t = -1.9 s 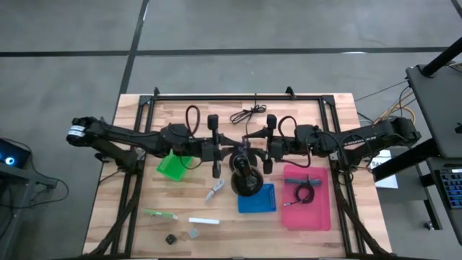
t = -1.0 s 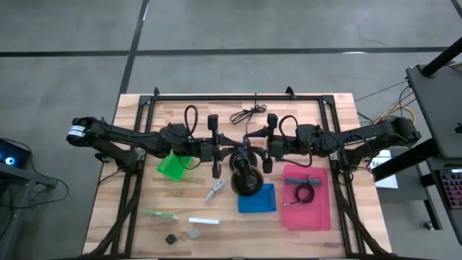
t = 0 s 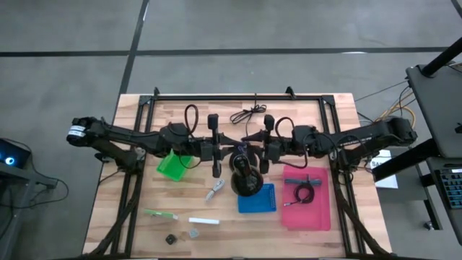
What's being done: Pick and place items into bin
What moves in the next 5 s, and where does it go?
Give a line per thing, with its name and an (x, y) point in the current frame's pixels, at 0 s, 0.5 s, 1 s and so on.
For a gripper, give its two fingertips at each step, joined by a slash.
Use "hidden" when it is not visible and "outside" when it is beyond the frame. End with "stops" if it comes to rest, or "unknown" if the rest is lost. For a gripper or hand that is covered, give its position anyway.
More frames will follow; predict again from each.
purple coiled cable: (243, 147) (244, 147) (244, 146) (244, 143) (248, 130) (262, 122) (273, 127) (278, 138) (285, 149) (291, 159) (296, 170)
robot's left gripper: (244, 144)/(244, 145) (244, 144)/(244, 145) (244, 144)/(244, 144) (244, 140)/(244, 143) (235, 125)/(237, 135) (223, 131)/(224, 140) (210, 131)/(211, 141) (205, 132)/(206, 142) stops
robot's right gripper: (240, 144)/(241, 140) (240, 143)/(240, 137) (240, 138)/(240, 136) (241, 132)/(242, 132) (249, 121)/(250, 120) (264, 120)/(264, 120) (277, 132)/(277, 132) (284, 146)/(284, 146) (293, 157)/(294, 157) (299, 172)/(299, 172) (306, 182)/(306, 182)

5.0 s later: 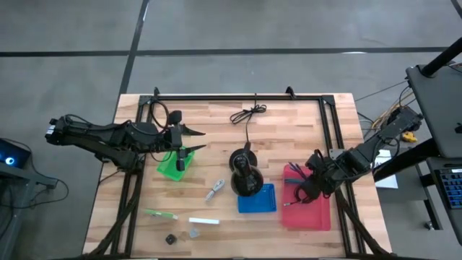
purple coiled cable: (296, 169) (300, 178) (303, 184) (304, 188) (307, 194) hidden hidden hidden hidden (310, 198) (310, 198)
robot's right gripper: (305, 182)/(306, 182) (311, 189)/(311, 189) (314, 197)/(314, 197) (311, 195)/(313, 194) (303, 188)/(306, 185) (287, 167)/(289, 164) (286, 167)/(287, 164) (279, 189)/(279, 186) (273, 186)/(273, 183) (284, 171)/(284, 167) (283, 164)/(283, 161)

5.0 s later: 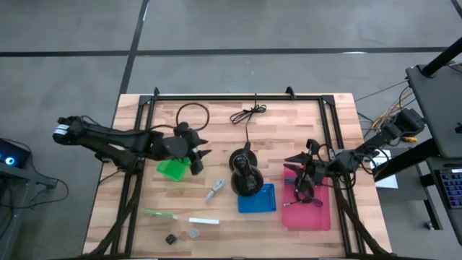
robot's left gripper: (208, 142)/(211, 149) (207, 170)/(211, 174) (210, 176)/(215, 180) (212, 185)/(216, 189) (211, 186)/(216, 191) (210, 189)/(214, 194) (209, 189)/(213, 194) (208, 189)/(211, 193) (206, 190)/(207, 191) (202, 185)/(203, 186) (197, 174)/(197, 175)

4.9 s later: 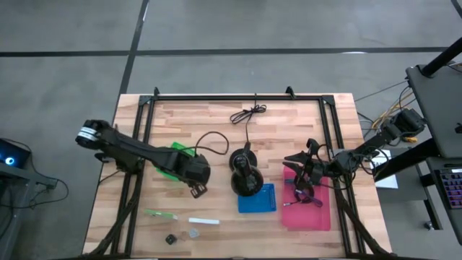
white coiled cable: hidden (201, 155) (214, 160) (219, 161) (235, 167) (256, 175) (256, 168) stops
robot's left gripper: (198, 178)/(198, 178) (196, 158)/(196, 159) (210, 157)/(210, 158) (217, 159)/(217, 159) (233, 162)/(233, 163) (251, 167)/(251, 168) (251, 160)/(251, 161) stops
robot's right gripper: (282, 162)/(283, 159) (282, 162)/(283, 159) (282, 162)/(283, 159) (286, 179)/(286, 173) (286, 179)/(287, 168) (286, 178)/(287, 167) (287, 178)/(288, 167) (268, 174)/(270, 162) (257, 174)/(259, 162) (256, 172)/(257, 161) (256, 168)/(256, 165)

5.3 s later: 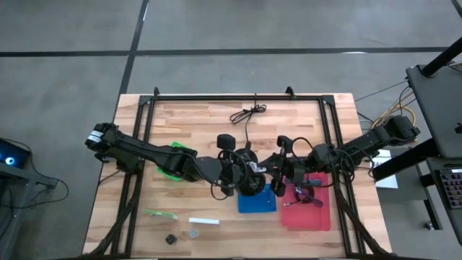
white coiled cable: (256, 168) (256, 161) (259, 154) (265, 149) (272, 148) (280, 156) (289, 167) (297, 171) (304, 179) (305, 184) (305, 187)
robot's left gripper: (250, 160)/(250, 161) (248, 157)/(248, 164) (241, 151)/(241, 160) (236, 148)/(236, 156) (226, 150)/(227, 158) (212, 150)/(214, 158) stops
robot's right gripper: (256, 166)/(256, 166) (256, 161)/(256, 161) (258, 153)/(258, 152) (265, 144)/(265, 144) (272, 146)/(272, 146) (279, 153)/(279, 152) (287, 161)/(287, 160) (296, 170)/(296, 169) (305, 180)/(305, 180) (307, 184)/(307, 183) (306, 186)/(306, 181)

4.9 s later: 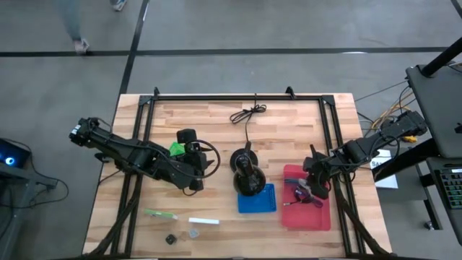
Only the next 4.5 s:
robot's left gripper: (212, 149)/(214, 158) (212, 150)/(213, 158) (208, 152)/(209, 161) (204, 154)/(205, 162) (199, 178)/(200, 186) (180, 207)/(183, 213) (161, 209)/(163, 215) (163, 213)/(164, 219) stops
robot's right gripper: (306, 185)/(307, 182) (299, 184)/(299, 178) (284, 174)/(284, 167) stops

